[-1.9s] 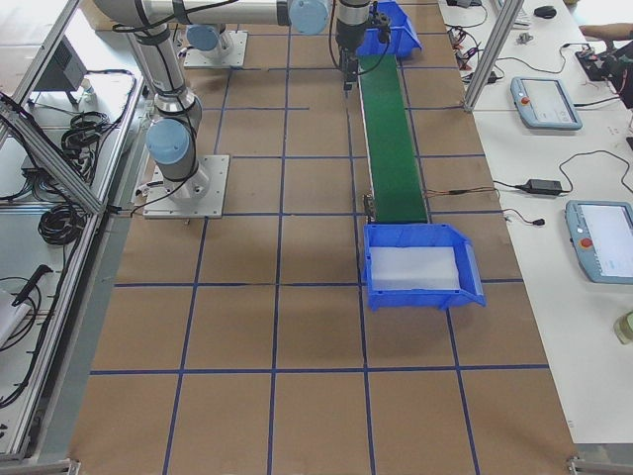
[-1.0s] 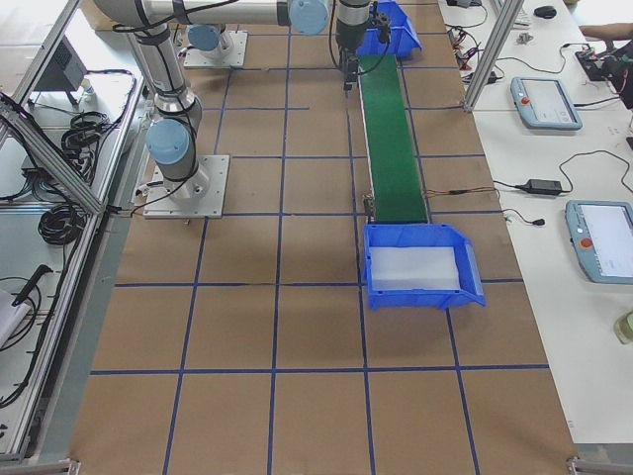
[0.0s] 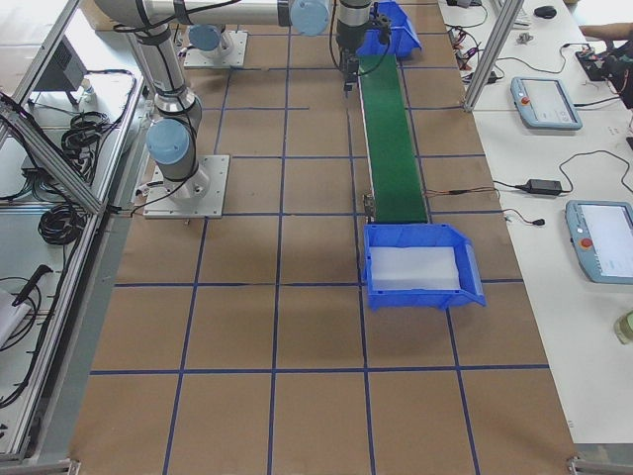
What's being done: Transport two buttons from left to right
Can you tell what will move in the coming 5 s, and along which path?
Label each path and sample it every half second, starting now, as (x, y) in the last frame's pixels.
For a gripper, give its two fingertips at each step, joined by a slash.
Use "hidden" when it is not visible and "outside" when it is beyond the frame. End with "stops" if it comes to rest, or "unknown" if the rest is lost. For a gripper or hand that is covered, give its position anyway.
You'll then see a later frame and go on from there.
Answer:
robot's left gripper: outside outside outside outside outside/(368, 5) (377, 2)/(381, 13) (382, 6)/(385, 16) (382, 12)/(384, 21) (382, 19)/(383, 28) (383, 26)/(385, 33) (386, 28)/(388, 36)
robot's right gripper: (343, 70)/(347, 90) (343, 70)/(347, 90) (346, 73)/(351, 92) (354, 76)/(359, 95) (357, 79)/(361, 98) (355, 80)/(360, 98) stops

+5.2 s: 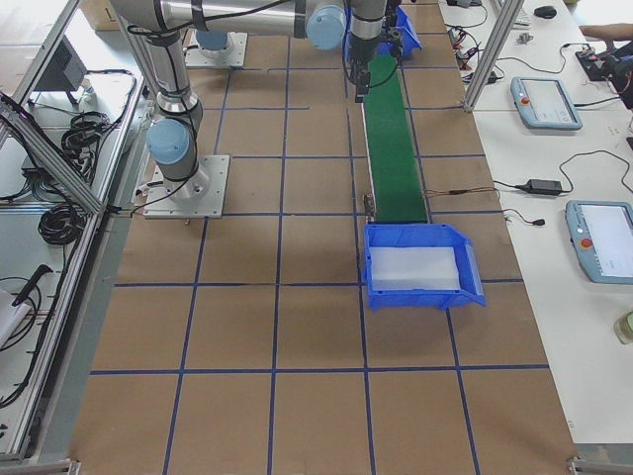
robot's left gripper: (387, 29)/(389, 37) (387, 32)/(390, 39) (387, 36)/(388, 41) (389, 31)/(390, 35) (385, 12)/(387, 17) outside/(379, 0) (377, 15)/(379, 20) (387, 53)/(389, 58) (386, 63)/(389, 69) (389, 45)/(396, 57) (391, 17)/(398, 26)

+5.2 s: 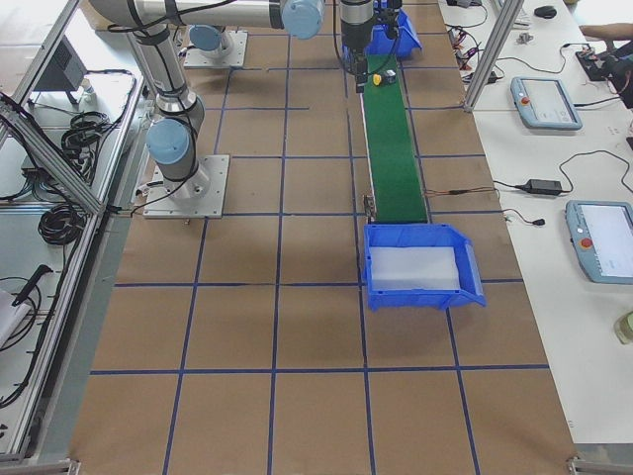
yellow push button: (384, 78) (385, 81) (385, 83) (386, 85) (386, 88) (386, 91) (387, 94) (387, 96) (388, 99) (388, 102) (388, 104)
robot's left gripper: (389, 10)/(395, 19) outside/(384, 10) (377, 7)/(376, 17) (372, 13)/(371, 21) (370, 19)/(369, 26) (369, 22)/(369, 29) (371, 25)/(370, 33) (372, 27)/(371, 34) (372, 29)/(371, 36) (373, 32)/(372, 38) (374, 20)/(373, 25)
robot's right gripper: (355, 73)/(360, 92) (352, 77)/(356, 96) (351, 77)/(354, 97) (351, 75)/(354, 95) (351, 75)/(354, 96) (351, 76)/(354, 97) (351, 77)/(354, 97) (354, 78)/(357, 99) (369, 88)/(374, 108) (384, 94)/(391, 113) (389, 91)/(396, 108)

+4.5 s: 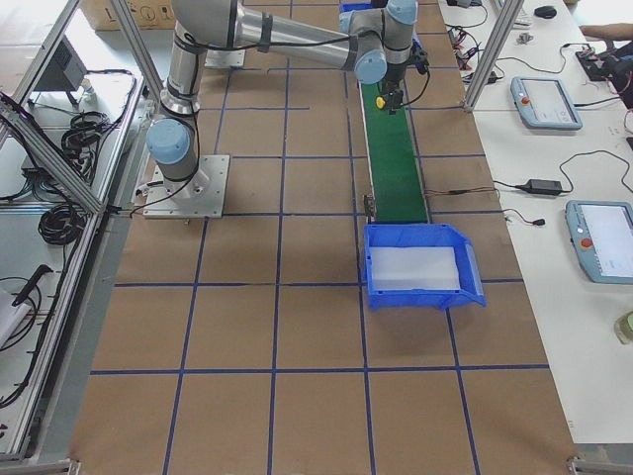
yellow push button: (388, 102) (388, 104) (389, 107) (389, 109) (390, 112) (393, 117) (397, 123) (401, 134) (404, 166) (399, 201) (391, 236)
robot's left gripper: (373, 32)/(372, 37) (374, 20)/(373, 24) outside/(366, 3) (374, 9)/(375, 14) (385, 36)/(387, 42) (387, 46)/(389, 53) (386, 37)/(390, 49) (377, 10)/(381, 21) outside outside outside
robot's right gripper: (384, 94)/(391, 113) (389, 91)/(396, 108) (390, 91)/(398, 109) (396, 93)/(404, 110) (397, 99)/(405, 116) (399, 106)/(404, 116) (403, 111)/(407, 118) (411, 124)/(415, 131) (414, 156)/(420, 165) (405, 197)/(412, 207) (398, 233)/(403, 245)

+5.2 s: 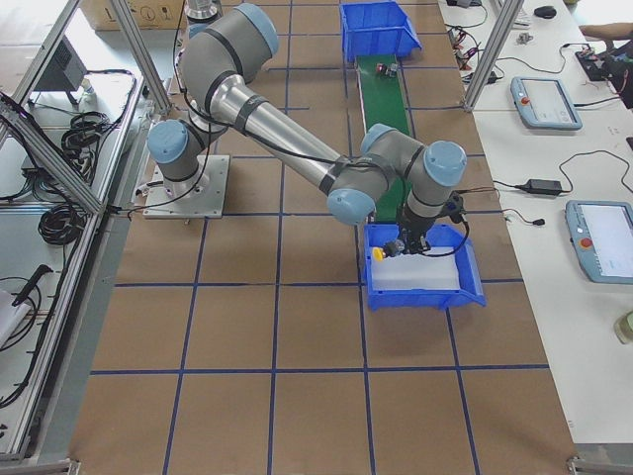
yellow push button: (388, 250) (396, 260) (398, 264) (401, 268) stops
red push button: (387, 69) (387, 72) (387, 74) (388, 76) (388, 79) (389, 82) (389, 84) (390, 86) (390, 88) (390, 90) hidden
robot's right gripper: (401, 241)/(407, 252) (409, 250)/(414, 262) (412, 254)/(417, 265) (412, 259)/(418, 270) (412, 258)/(417, 269) (411, 258)/(416, 269) (411, 258)/(416, 270) (411, 257)/(417, 270) (415, 247)/(422, 261) (423, 213)/(432, 226) (430, 162)/(437, 173)

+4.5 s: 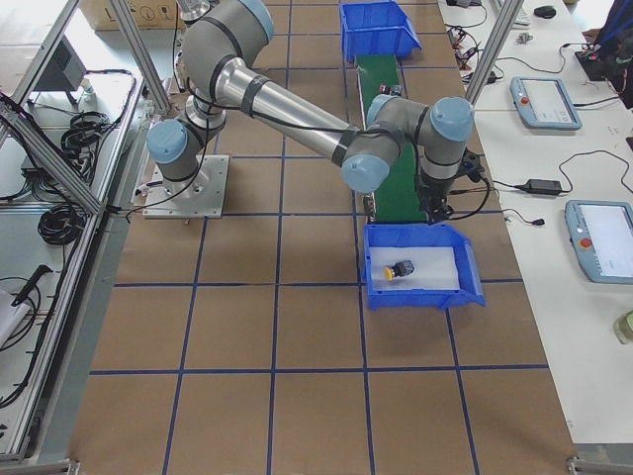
red push button: (390, 90) hidden hidden hidden (392, 102) (392, 103) (393, 105) (393, 107) (394, 109) (398, 113) (403, 117)
robot's right gripper: (424, 210)/(432, 223) (430, 160)/(437, 172) (420, 130)/(424, 144) (412, 115)/(413, 129) (408, 106)/(408, 120) (405, 100)/(404, 113) (403, 95)/(403, 108) (404, 98)/(404, 110) (404, 103)/(404, 113) (405, 105)/(406, 113) (412, 108)/(413, 116)

